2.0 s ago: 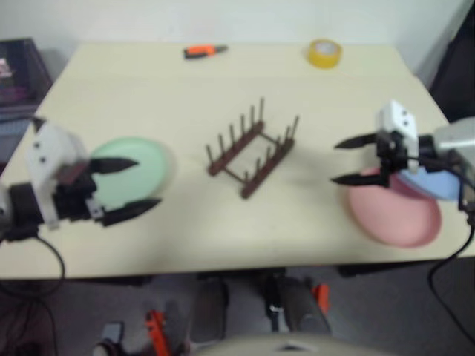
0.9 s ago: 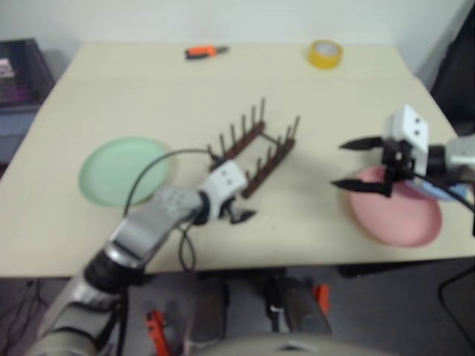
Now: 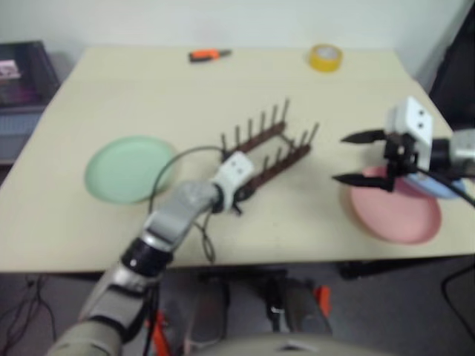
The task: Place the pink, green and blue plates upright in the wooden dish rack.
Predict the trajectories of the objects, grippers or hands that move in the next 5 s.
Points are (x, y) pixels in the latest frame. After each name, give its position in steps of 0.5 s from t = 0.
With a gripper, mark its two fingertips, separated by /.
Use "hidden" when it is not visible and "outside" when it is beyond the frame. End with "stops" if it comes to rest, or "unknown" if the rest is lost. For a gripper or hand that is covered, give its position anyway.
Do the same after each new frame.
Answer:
dark wooden dish rack: (269, 151) (306, 159) (313, 158) (321, 156) (323, 155) (322, 153) (318, 146) (314, 136) (309, 131) stops
blue plate: (426, 170) (436, 174) (433, 173) (430, 171) (429, 171) (427, 169) stops
left gripper: (245, 179)/(255, 188) (267, 179)/(275, 193) (264, 172)/(272, 193) (260, 166)/(269, 193) (276, 171)/(285, 196) (295, 177)/(305, 196) (294, 164)/(303, 175) (289, 150)/(296, 158) (281, 145)/(290, 156) (252, 137)/(266, 157) (211, 120)/(234, 153)
right gripper: (340, 140)/(331, 177) (344, 139)/(336, 177) (354, 149)/(344, 186) (364, 160)/(351, 195) (356, 169)/(344, 192) (341, 169)/(334, 182) (332, 161)/(326, 170) (324, 151)/(318, 158) (318, 146)/(312, 156) (314, 139)/(306, 159) (311, 126)/(300, 162)

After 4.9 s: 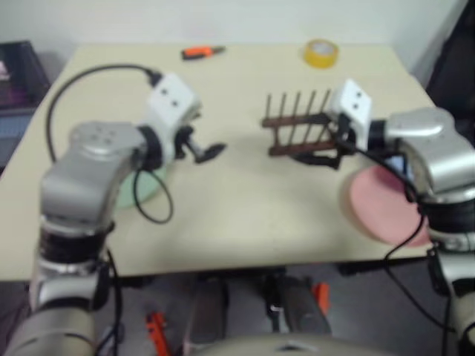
pink plate: (396, 205) (400, 208) (399, 208) (399, 208) (383, 190) (366, 161) (401, 50) (384, 32) (372, 39) (370, 54) (368, 66)
blue plate: (424, 167) (429, 170) (427, 170) (427, 170) (421, 162) (407, 158) stops
left gripper: (201, 113)/(226, 145) (250, 144)/(263, 183) (278, 151)/(288, 194) (283, 154)/(291, 196) (278, 152)/(288, 195) (274, 151)/(283, 192) (279, 137)/(291, 178) (268, 95)/(287, 136) (260, 88)/(281, 129) (257, 90)/(279, 130) (257, 90)/(279, 130)
right gripper: (301, 119)/(289, 156) (355, 156)/(340, 189) (381, 188)/(360, 216) (371, 212)/(356, 233) (365, 201)/(357, 211) (355, 170)/(350, 175) (415, 32)/(411, 35) (401, 8)/(398, 11) (388, 15)/(384, 18) (385, 34)/(382, 37) (381, 49)/(377, 52)

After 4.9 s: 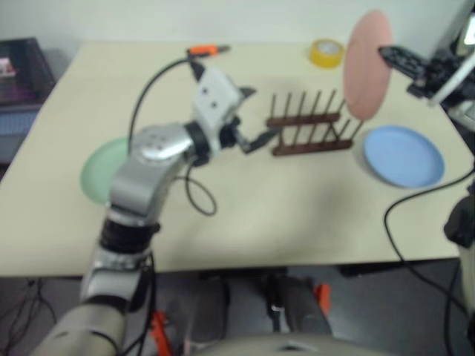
pink plate: (368, 65) (369, 70) (366, 67) (365, 70) (364, 73) (362, 75) (361, 77) (362, 76) (364, 75) (376, 92) (379, 102)
left gripper: (257, 90)/(279, 130) (258, 90)/(280, 130) (258, 90)/(280, 130) (257, 91)/(279, 130) (256, 92)/(278, 130) (257, 93)/(279, 132) (259, 94)/(281, 133) (260, 95)/(282, 135) (261, 96)/(283, 136) (261, 96)/(284, 137) (231, 92)/(258, 130)
right gripper: (381, 48)/(378, 50) (379, 54)/(376, 56) (377, 53)/(373, 55) (374, 55)/(371, 57) (372, 60)/(368, 63) (371, 65)/(366, 67) (371, 67)/(367, 69) (371, 66)/(366, 68) (375, 64)/(369, 67) (387, 59)/(380, 63) (392, 53)/(379, 63)

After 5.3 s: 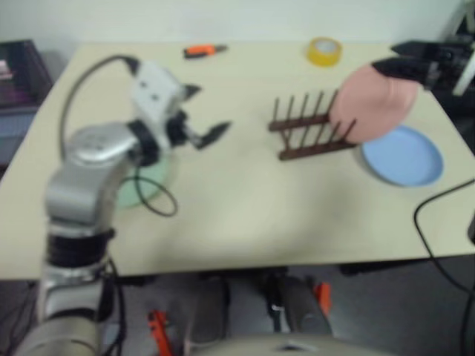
pink plate: (374, 101) (379, 104) (379, 103) (373, 101) (374, 102) (370, 97) (365, 95) (360, 99) stops
left gripper: (201, 88)/(232, 122) (112, 116)/(150, 143) (175, 135)/(203, 166) (271, 145)/(290, 181) (276, 139)/(296, 175) (273, 138)/(293, 174) (271, 138)/(291, 174) (268, 136)/(288, 172) (178, 125)/(208, 154) (49, 141)/(95, 152) (64, 163)/(99, 165)
right gripper: (390, 48)/(371, 65) (326, 81)/(305, 105) (403, 51)/(374, 58) (435, 65)/(425, 59) (420, 72)/(410, 102) (407, 65)/(396, 99) (405, 62)/(393, 95) (396, 67)/(384, 102) (347, 66)/(351, 87) (219, 110)/(200, 136) (227, 124)/(208, 149)

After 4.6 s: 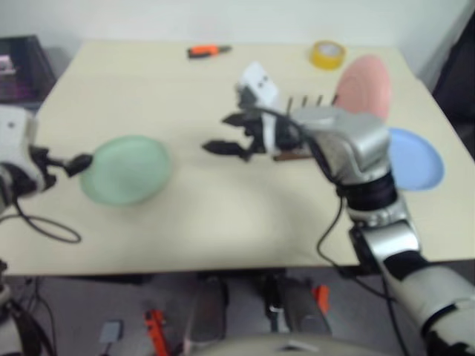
dark wooden dish rack: (310, 135) (309, 135) (308, 136) (307, 135) (303, 134) stops
pink plate: (362, 102) (361, 102) (360, 102) (358, 101) (354, 100) stops
green plate: (125, 171) (125, 171) (124, 172) (136, 154) (165, 110) (177, 109) (176, 105) (175, 105) (243, 54) (318, 36) (322, 66)
blue plate: (404, 159) (403, 159) (401, 159) (400, 158) (397, 156) stops
left gripper: (49, 151)/(94, 158) (68, 166)/(101, 166) (86, 181)/(108, 175) (106, 159)/(117, 152) (120, 96)/(126, 90) (134, 89)/(139, 83) (134, 69)/(151, 69) (138, 29)/(180, 42) (101, 61)/(142, 93) (195, 152)/(211, 190) (208, 153)/(222, 191)
right gripper: (221, 121)/(202, 146) (228, 124)/(210, 150) (235, 128)/(217, 154) (225, 131)/(211, 161) (189, 136)/(184, 177) (190, 132)/(188, 157) (194, 135)/(192, 142) (192, 130)/(191, 137) (250, 66)/(245, 72) (321, 26)/(317, 29) (329, 57)/(323, 61)

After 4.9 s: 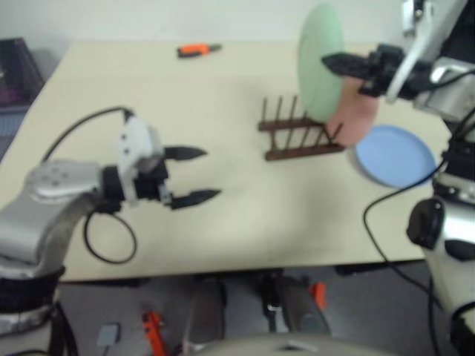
green plate: (321, 63) (322, 79) (323, 96) (323, 103) (320, 102) (321, 102) (322, 103) (318, 102) (314, 102) (322, 104) (319, 103)
blue plate: (395, 156) (397, 157) (399, 158) (401, 159) (397, 156) (399, 156) (405, 164) (433, 98) (436, 5) (311, 23) (294, 73)
left gripper: (208, 153)/(222, 191) (209, 153)/(223, 192) (210, 153)/(224, 192) (237, 154)/(250, 193) (277, 152)/(291, 189) (286, 149)/(300, 184) (288, 150)/(301, 184) (281, 145)/(295, 181) (262, 141)/(278, 178) (236, 157)/(254, 191) (229, 157)/(250, 190)
right gripper: (325, 57)/(321, 60) (343, 56)/(330, 63) (360, 55)/(340, 66) (393, 102)/(370, 124) (397, 170)/(379, 190) (381, 178)/(373, 190) (384, 179)/(380, 187) (424, 107)/(420, 113) (471, 9)/(467, 13) outside (304, 59)/(299, 62)

